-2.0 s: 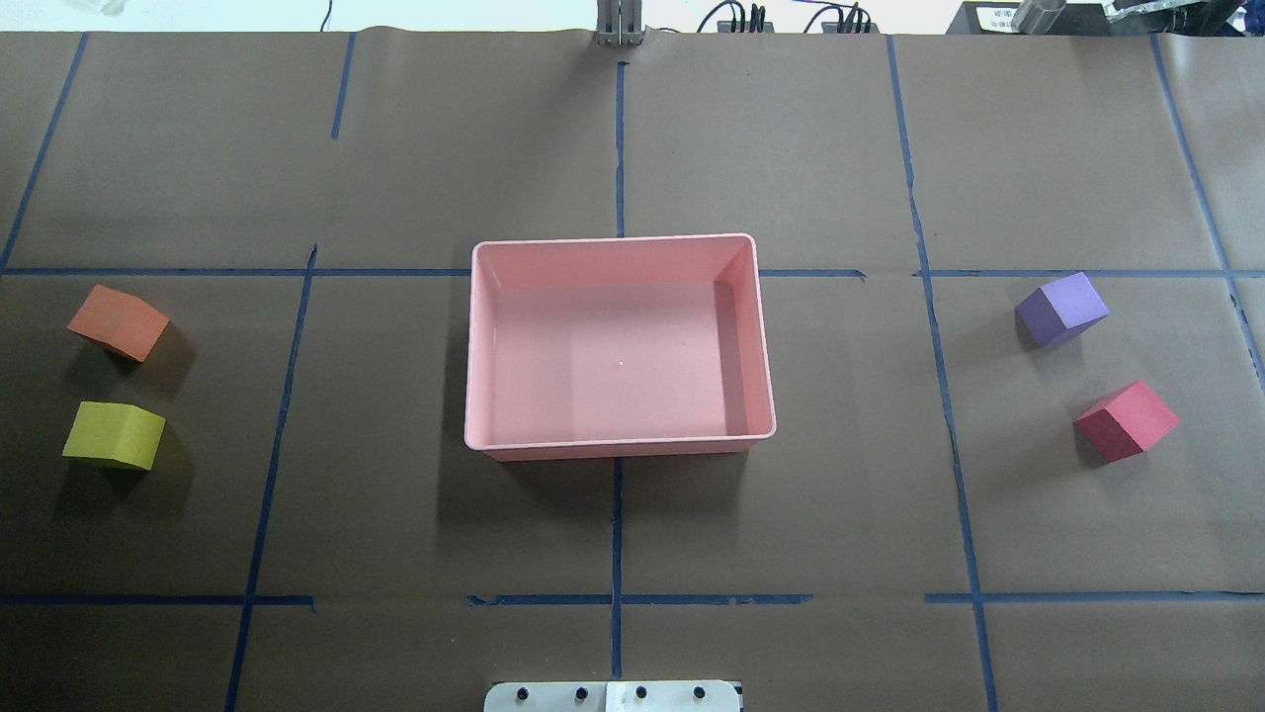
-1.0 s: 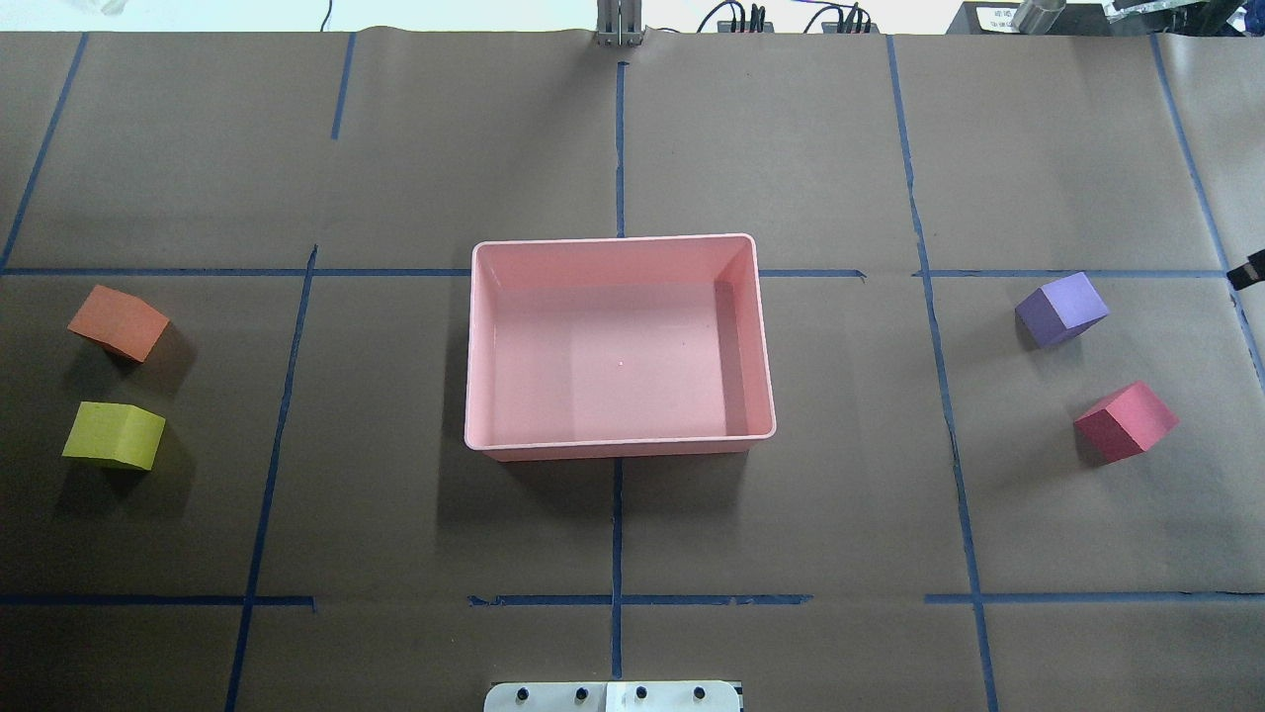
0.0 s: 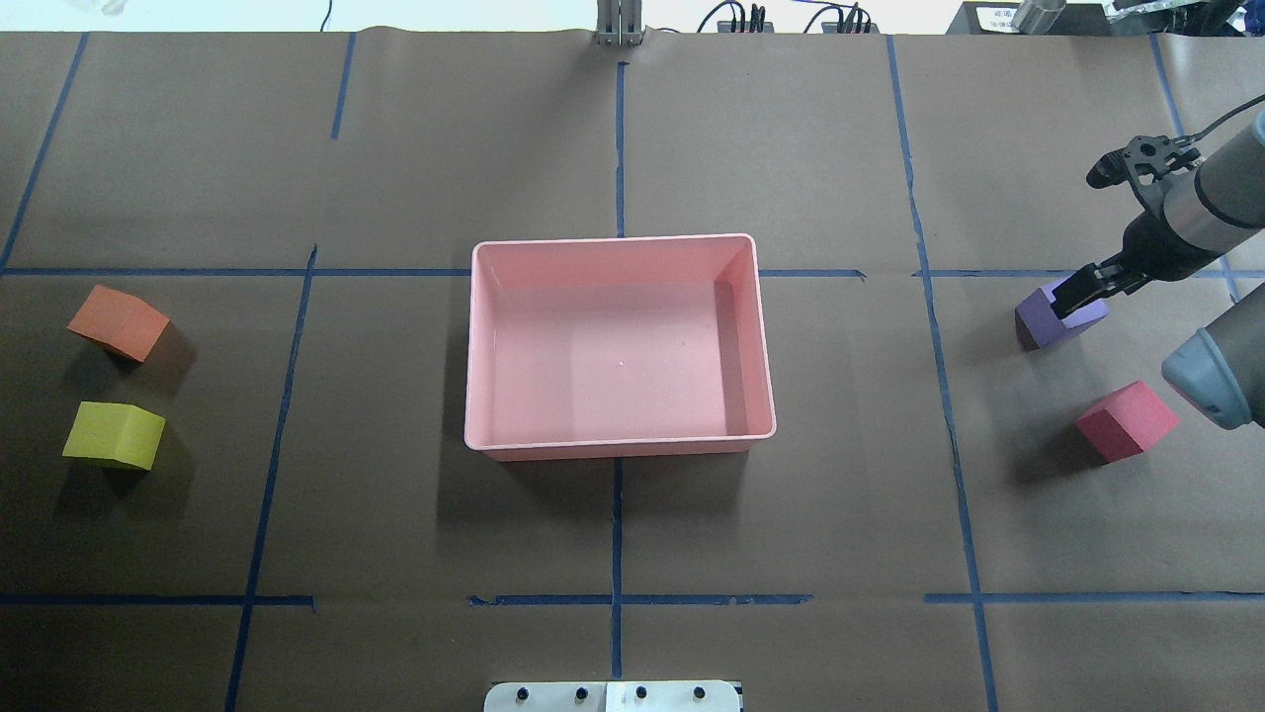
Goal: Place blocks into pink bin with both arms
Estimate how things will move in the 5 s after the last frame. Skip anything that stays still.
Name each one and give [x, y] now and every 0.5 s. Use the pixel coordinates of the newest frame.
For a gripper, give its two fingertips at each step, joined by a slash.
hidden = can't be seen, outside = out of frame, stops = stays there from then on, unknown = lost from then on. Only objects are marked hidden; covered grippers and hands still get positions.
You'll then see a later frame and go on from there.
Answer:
purple block: [1061, 311] [1061, 309] [1027, 303] [928, 292] [829, 282] [727, 307] [624, 390] [575, 390] [530, 390] stops
orange block: [119, 322] [119, 322] [119, 322] [119, 322] [119, 322] [119, 322] [119, 322] [119, 322] [119, 323] [125, 326] [155, 307]
robot's left gripper: outside outside outside outside outside outside outside outside/[23, 282] [75, 287]/[136, 306] [105, 299]/[164, 318] [144, 287]/[179, 297]
robot's right gripper: [1056, 312]/[1118, 290] [1045, 328]/[1101, 305] [1036, 321]/[1074, 305] [958, 273]/[1001, 265] [797, 258]/[847, 265] [647, 318]/[702, 333] [593, 358]/[675, 375] [653, 323]/[739, 330] [695, 313]/[781, 318] [704, 316]/[790, 321] [717, 308]/[804, 311]

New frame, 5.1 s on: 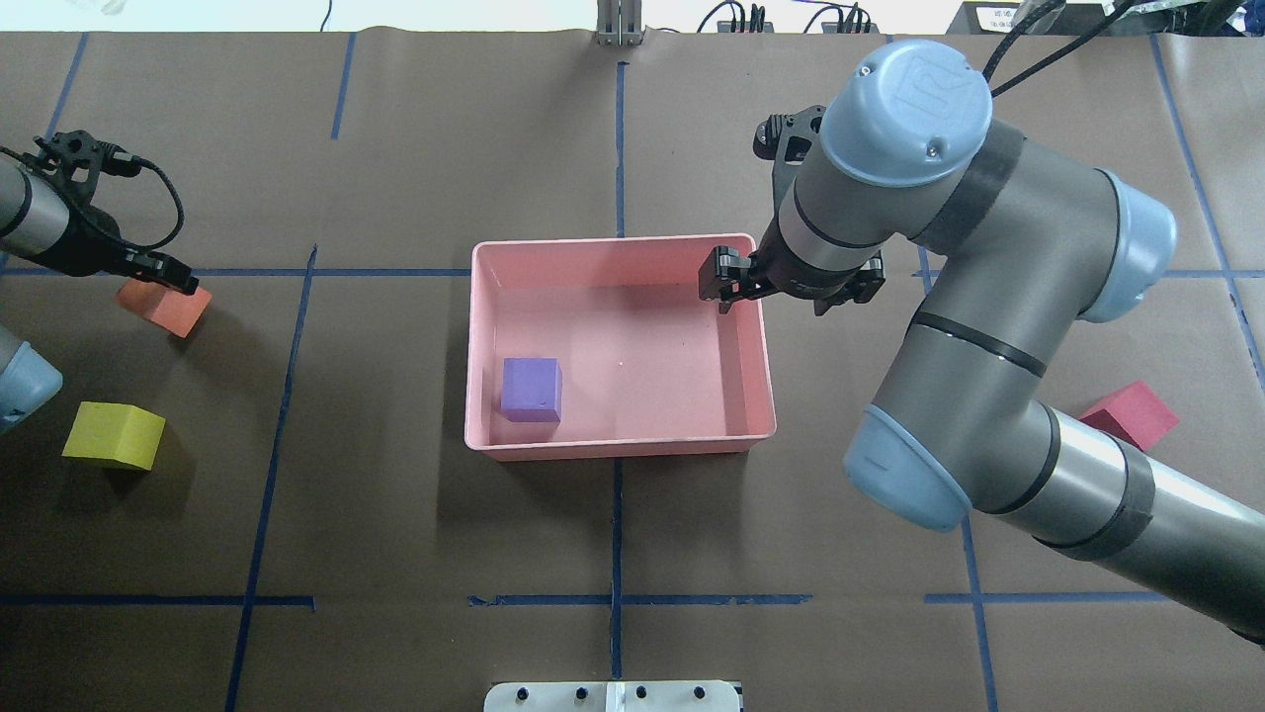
orange block: [164, 301] [294, 277] [424, 253] [567, 294] [658, 329] [682, 354] stops
red block: [1127, 421] [1127, 421] [1127, 421] [1127, 421] [1127, 421] [1126, 421] [1122, 423] [1101, 417] [1014, 389] [857, 352] [709, 342]
robot's left gripper: [160, 274]/[193, 283] [249, 205]/[287, 203] [392, 207]/[437, 197] [516, 278]/[566, 265] [508, 290]/[588, 270] [507, 291]/[587, 271] [506, 291]/[586, 271] [494, 295]/[574, 277] [402, 302]/[484, 310] [255, 290]/[331, 318] [105, 306]/[179, 338]
robot's right gripper: [727, 305]/[814, 306] [810, 301]/[896, 291] [941, 316]/[1023, 290] [1048, 353]/[1122, 319] [1093, 388]/[1158, 353] [1105, 417]/[1161, 379] [1101, 445]/[1145, 413] [1084, 439]/[1119, 413] [992, 386]/[1034, 371] [835, 331]/[890, 331] [670, 338]/[729, 346]

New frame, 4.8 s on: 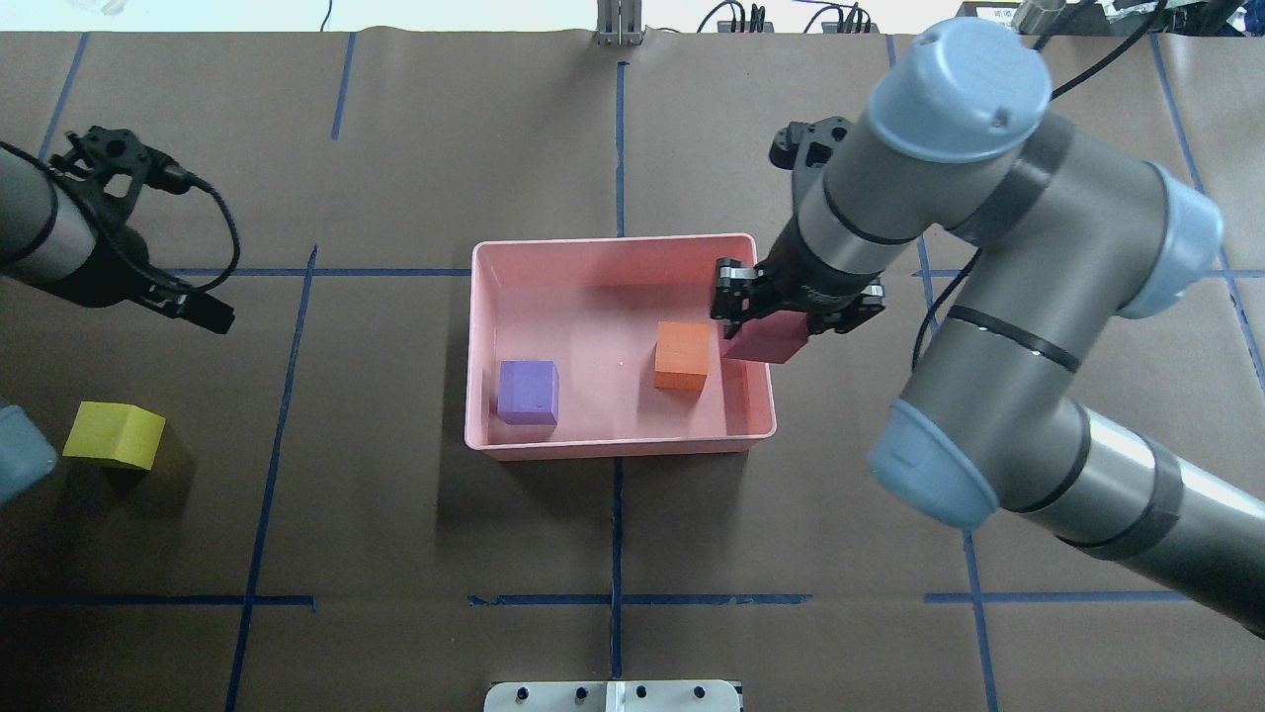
red block: [765, 330] [632, 358] [619, 398] stops
yellow block: [115, 435] [115, 435] [115, 435] [115, 435] [115, 435] [154, 417] [255, 364] [356, 315] [453, 325] [551, 336] [575, 338]
robot's left gripper: [159, 290]/[234, 321] [54, 338]/[130, 364] [40, 371]/[114, 378] [72, 411]/[142, 415] [88, 438]/[145, 443] [114, 433]/[155, 437] [198, 376]/[241, 380] [343, 313]/[394, 315] [516, 296]/[567, 294] [519, 278]/[602, 276] [343, 248]/[425, 262]
robot's right gripper: [736, 331]/[795, 336] [595, 353]/[662, 362] [570, 361]/[655, 371] [584, 365]/[668, 375] [600, 371]/[684, 380] [629, 351]/[715, 356] [724, 315]/[809, 310] [876, 306]/[956, 285] [1032, 289]/[1106, 259] [1123, 293]/[1194, 258] [1247, 316]/outside

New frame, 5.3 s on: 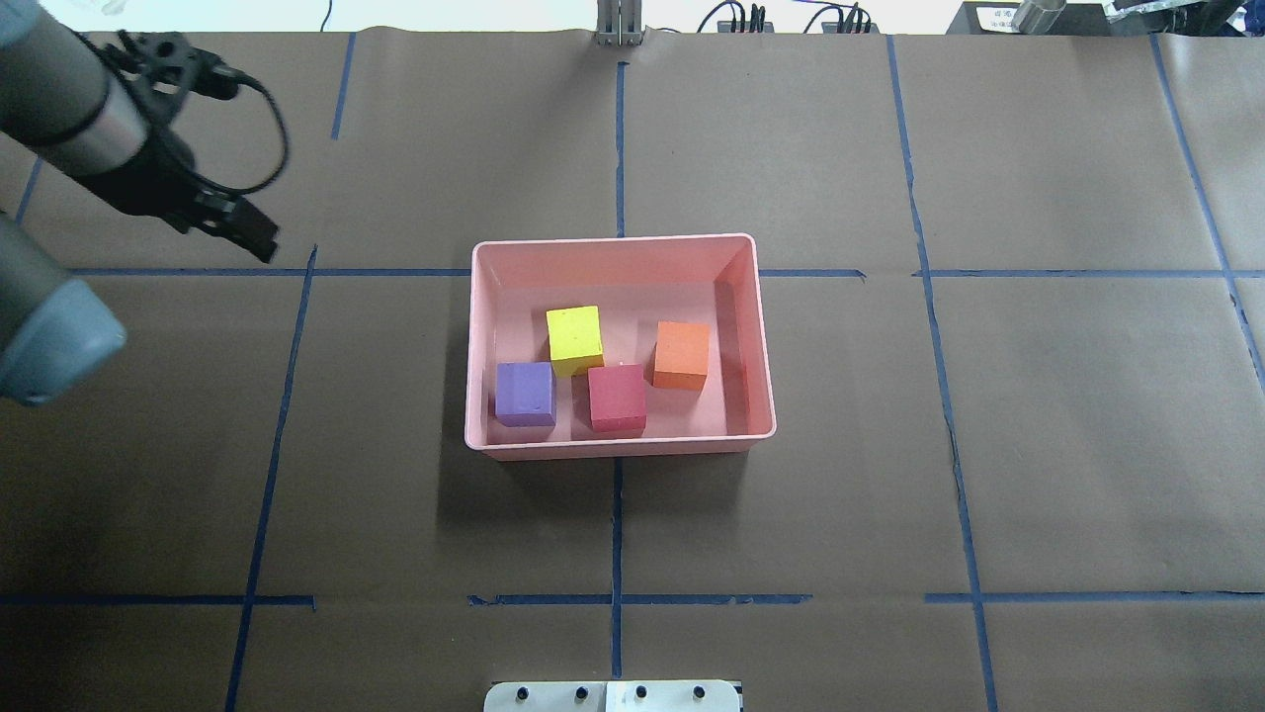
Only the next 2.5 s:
robot's left gripper: [192, 224]/[269, 251] outside outside outside stops

